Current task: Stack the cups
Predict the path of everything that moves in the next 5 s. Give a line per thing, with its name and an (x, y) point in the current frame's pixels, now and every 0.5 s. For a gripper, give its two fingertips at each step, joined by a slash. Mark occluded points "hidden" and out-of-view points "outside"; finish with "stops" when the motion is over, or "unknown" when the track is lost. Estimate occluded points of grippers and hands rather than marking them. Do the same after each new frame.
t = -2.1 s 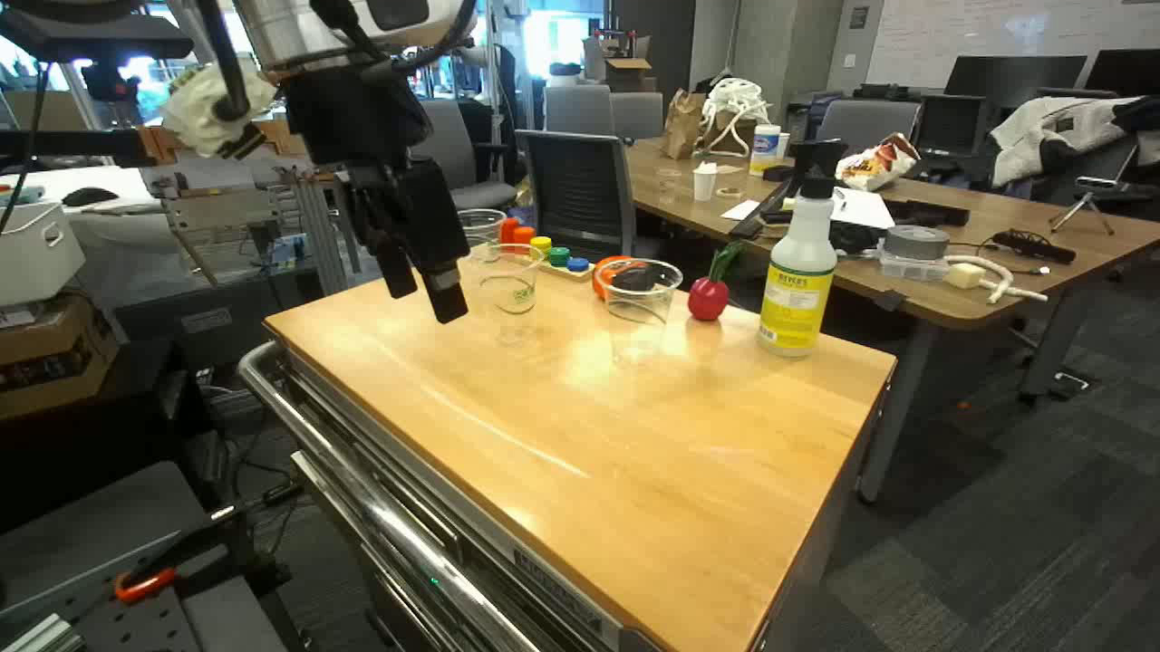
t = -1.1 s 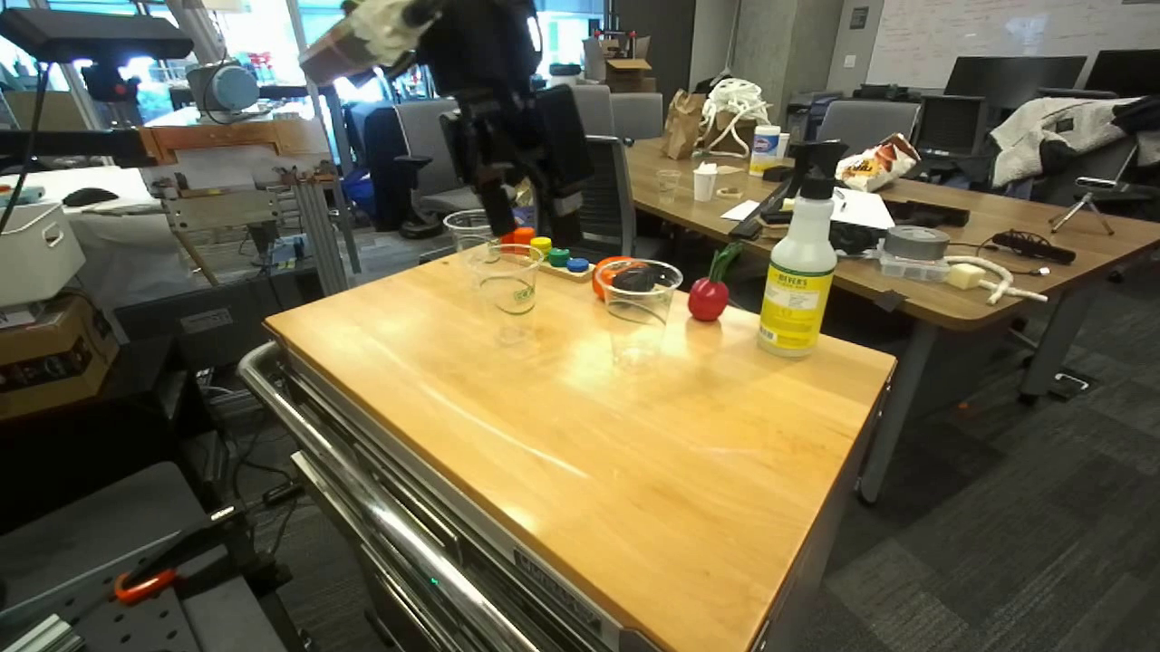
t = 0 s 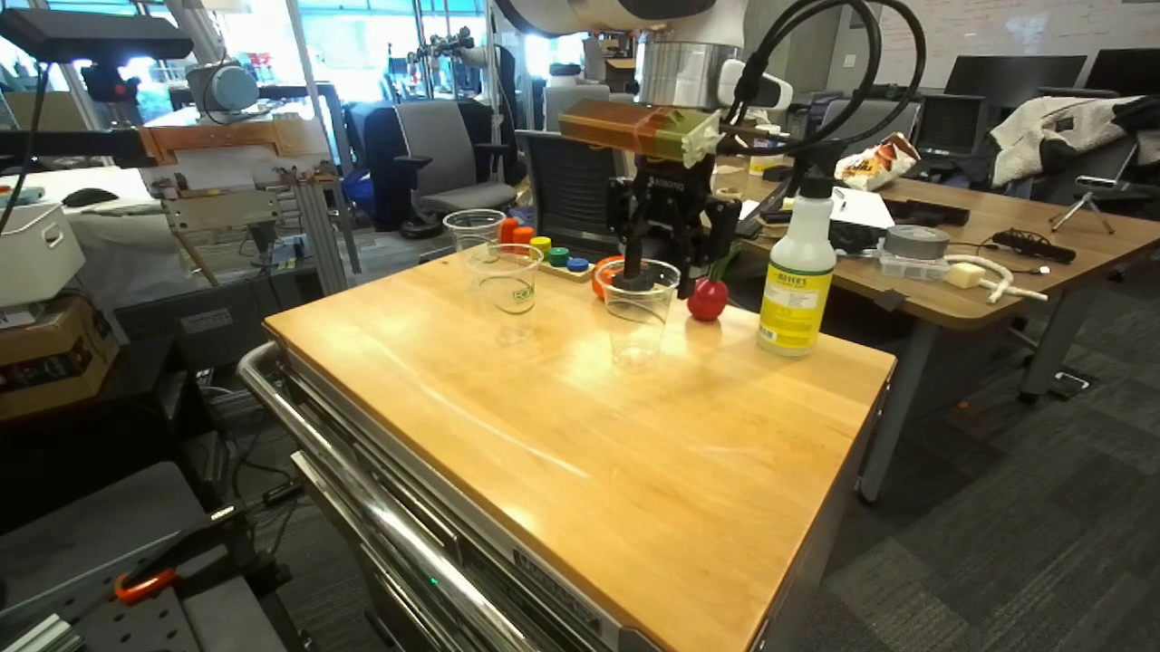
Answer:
clear plastic cup: (636, 312) (633, 314) (638, 317) (624, 229) (565, 154) (514, 185) (504, 228) (506, 276) (507, 286) stops
gripper: (686, 299)/(633, 281) (667, 304)/(654, 300) (664, 294)/(659, 293) (656, 208)/(652, 206) (591, 132)/(587, 130) (541, 169)/(537, 166) (533, 211)/(529, 208) (544, 240)/(516, 218) (580, 245)/(517, 217) (566, 267)/(503, 242) (570, 288)/(508, 264)

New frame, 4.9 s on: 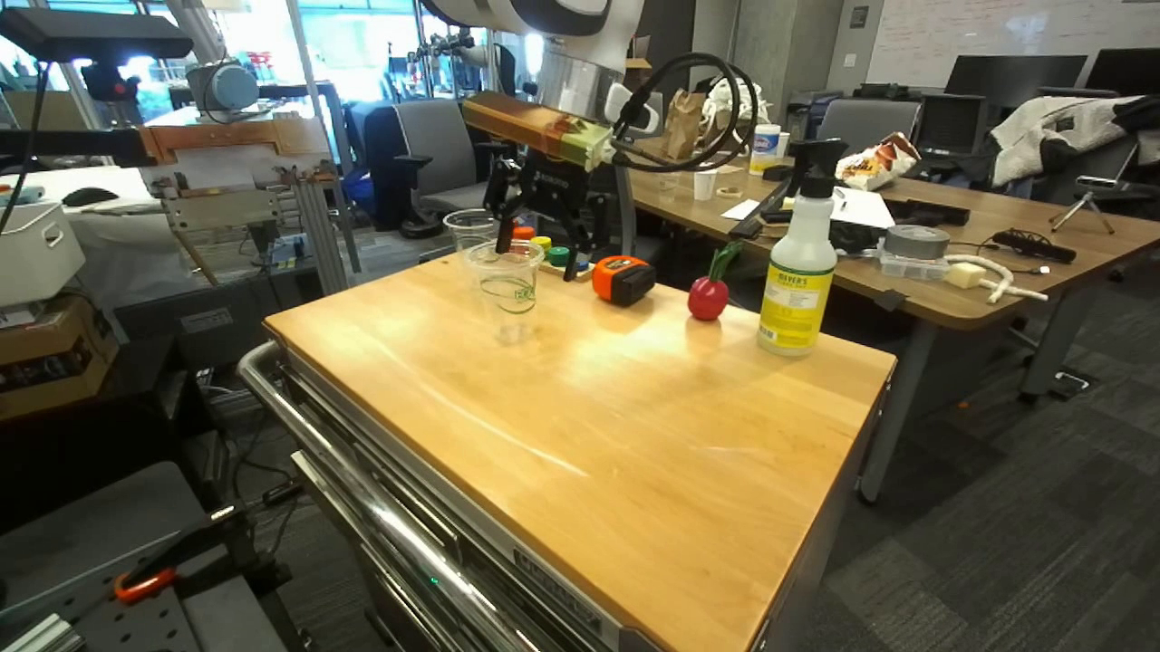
clear plastic cup: (507, 286) (507, 286) (529, 285) (521, 275) (507, 212) (467, 144) (460, 179) (466, 215) (480, 241) stops
clear plastic cup with green logo: (509, 292) (509, 292) (530, 290) (523, 281) (509, 217) (469, 149) (462, 185) (467, 220) (480, 244) stops
gripper: (568, 282)/(505, 258) (575, 307)/(522, 287) (573, 305)/(556, 300) (547, 287)/(544, 286) (537, 204)/(535, 204) (491, 133)/(489, 132) (481, 174)/(479, 173) (488, 211)/(486, 211) (512, 202)/(489, 201) (542, 154)/(492, 163) (561, 105)/(509, 135)

